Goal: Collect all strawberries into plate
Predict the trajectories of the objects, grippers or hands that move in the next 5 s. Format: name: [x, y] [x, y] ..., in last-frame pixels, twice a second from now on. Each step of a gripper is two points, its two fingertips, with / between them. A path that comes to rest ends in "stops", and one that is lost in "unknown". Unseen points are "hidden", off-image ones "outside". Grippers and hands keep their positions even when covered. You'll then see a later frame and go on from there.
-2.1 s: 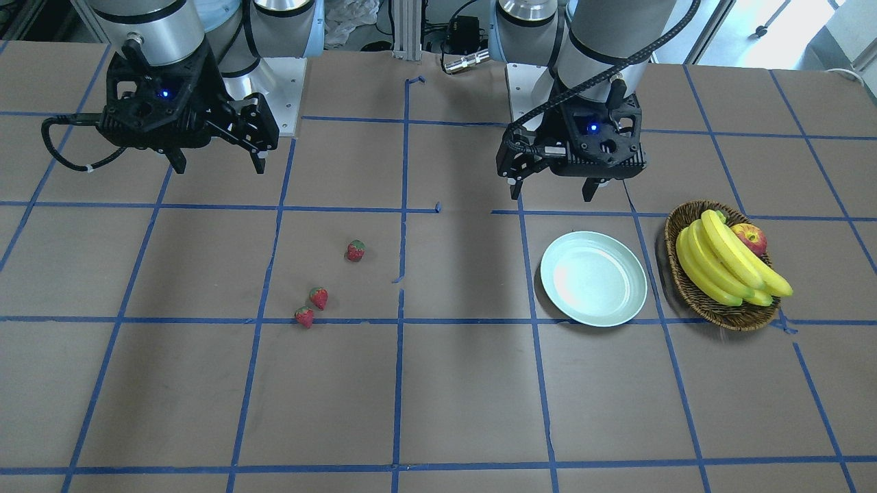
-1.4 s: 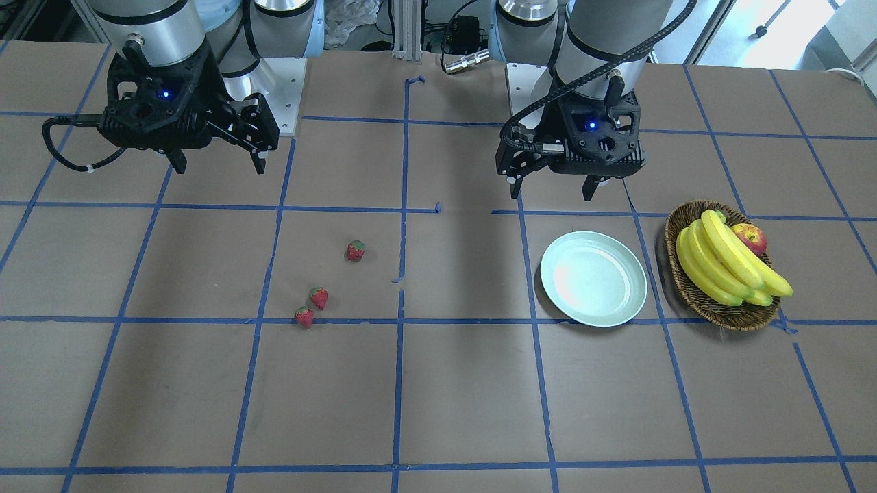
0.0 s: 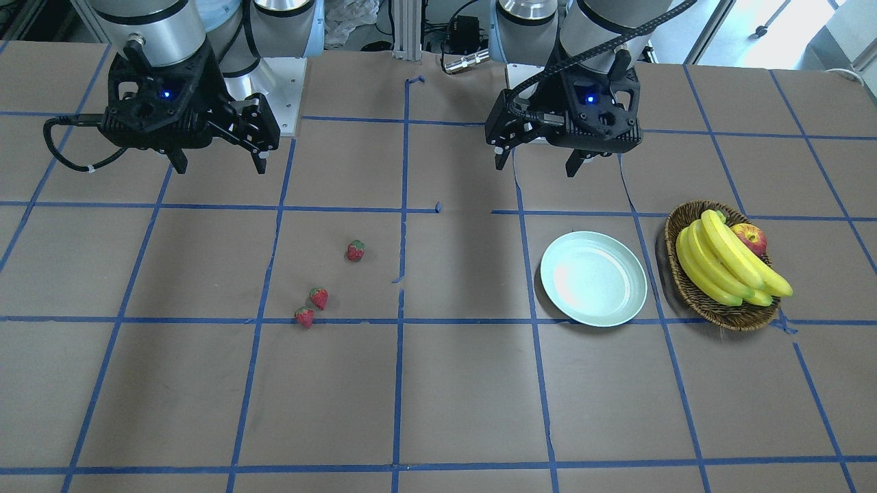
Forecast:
red strawberry: [304, 318] [304, 318] [304, 318] [304, 318] [304, 318] [304, 318] [304, 318] [300, 317] [321, 321] [359, 315] [393, 296]
robot's left gripper: [566, 171]/[502, 165] [574, 177]/[510, 173] [576, 189]/[515, 186] stops
robot's right gripper: [261, 167]/[189, 167] [261, 169]/[189, 168] [261, 176]/[190, 175] [282, 215]/[216, 215] [313, 269]/[259, 270] [320, 310]/[273, 297] [317, 318]/[278, 299] [310, 316]/[290, 306] [314, 327]/[298, 320] [397, 300]/[380, 296] [432, 272]/[415, 270]

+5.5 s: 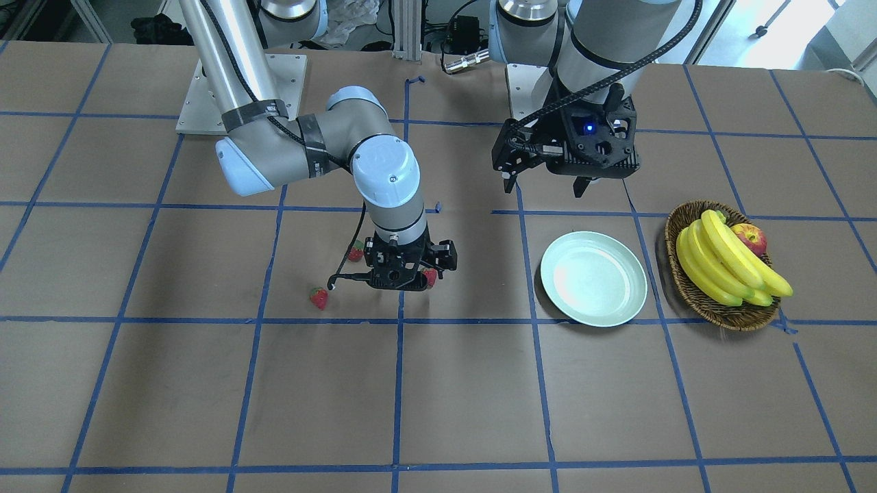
red strawberry: [319, 297] [317, 300] [315, 303] [313, 305] [387, 289] [444, 275] [460, 266] stops
robot's right gripper: [435, 275]/[392, 272] [358, 301]/[309, 297] [335, 296]/[288, 295] [323, 302]/[302, 301] [377, 307]/[359, 305] [464, 264]/[447, 264] [471, 259]/[453, 259] [461, 254]/[415, 252] [386, 249]/[340, 247] [374, 249]/[334, 248] [362, 253]/[347, 253]

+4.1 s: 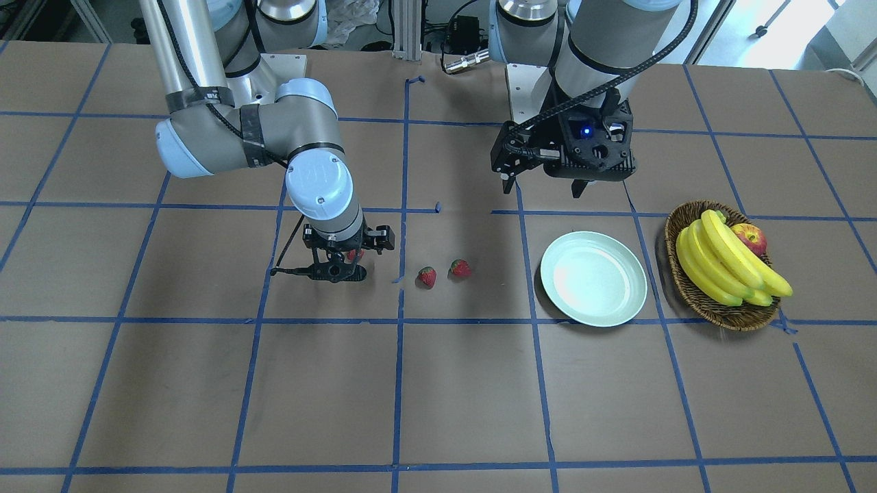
red strawberry: [355, 251] [351, 253] [351, 255] [393, 257] [434, 259] [475, 261] [485, 257] [495, 253] [502, 251] stops
robot's right gripper: [379, 248]/[333, 247] [371, 250]/[338, 249] [363, 256]/[348, 255] [423, 251]/[407, 249] [477, 255]/[461, 254] [493, 254]/[477, 254] [506, 253]/[465, 253] [437, 253]/[388, 253] [283, 247]/[225, 250] [210, 188]/[136, 192] [192, 176]/[114, 177]

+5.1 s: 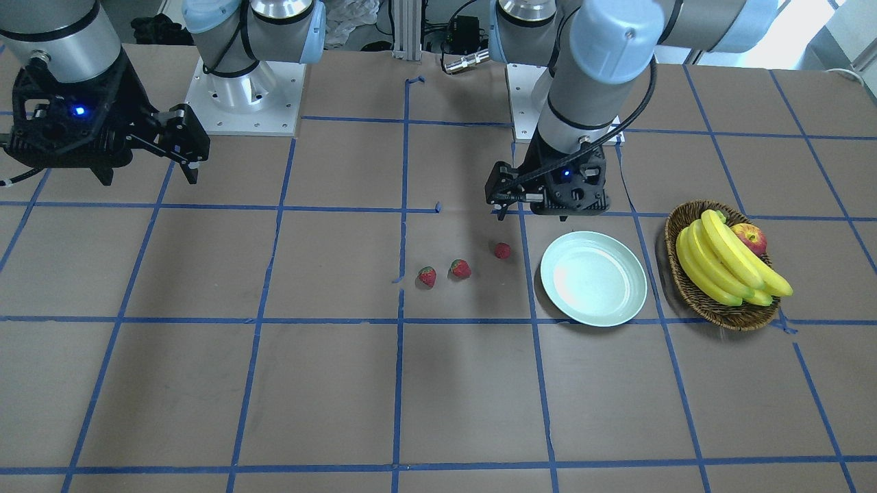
red strawberry: [502, 251] [502, 251] [502, 251] [514, 252] [539, 253] [559, 256] [569, 257] stops
robot's left gripper: [561, 214]/[504, 213] [536, 233]/[491, 236] [525, 248]/[484, 248] [516, 252]/[492, 252] [521, 254]/[505, 253] [571, 256]/[554, 256] [576, 262]/[556, 261] [570, 262]/[522, 263] [499, 264]/[454, 267] [478, 270]/[443, 272] [472, 269]/[454, 269]

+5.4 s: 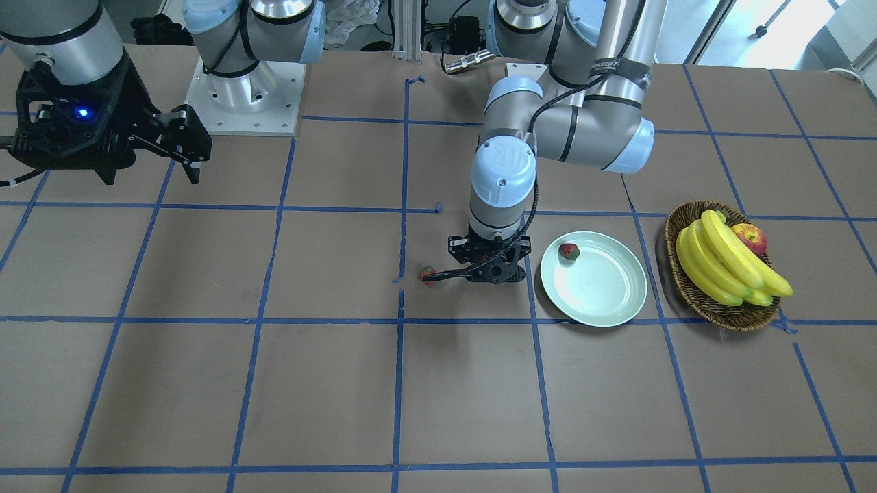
red strawberry: [428, 277] [428, 277] [428, 277] [428, 277] hidden hidden hidden [517, 277] [541, 271] [584, 262] hidden
robot's left gripper: [498, 266]/[479, 266] [583, 267]/[564, 266] [607, 265]/[581, 263] [567, 261]/[519, 263] [480, 270]/[433, 277] [453, 276]/[411, 281] [439, 281]/[419, 283] [477, 278]/[461, 280] [567, 273]/[550, 273] [606, 269]/[581, 265] [637, 267]/[583, 261]

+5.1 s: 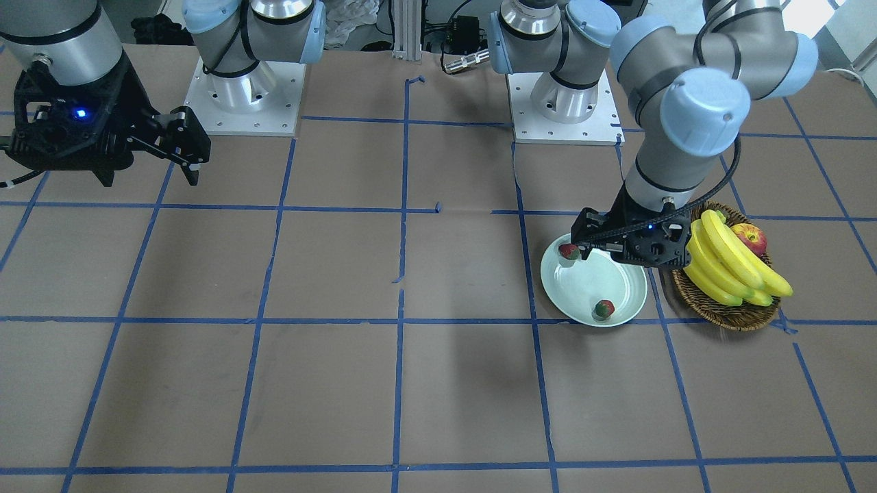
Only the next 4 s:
robot's left gripper: [641, 261]/[584, 254] [620, 208]/[553, 195] [627, 194]/[555, 185] [628, 195]/[556, 187] [623, 193]/[552, 185] [619, 189]/[550, 183] [617, 181]/[549, 176] stops
robot's right gripper: [193, 178]/[115, 178] [195, 177]/[117, 177] [203, 182]/[128, 178] [226, 173]/[152, 169] [230, 148]/[152, 143] [234, 144]/[157, 139] [265, 147]/[189, 145] [281, 153]/[210, 152] [269, 158]/[197, 155]

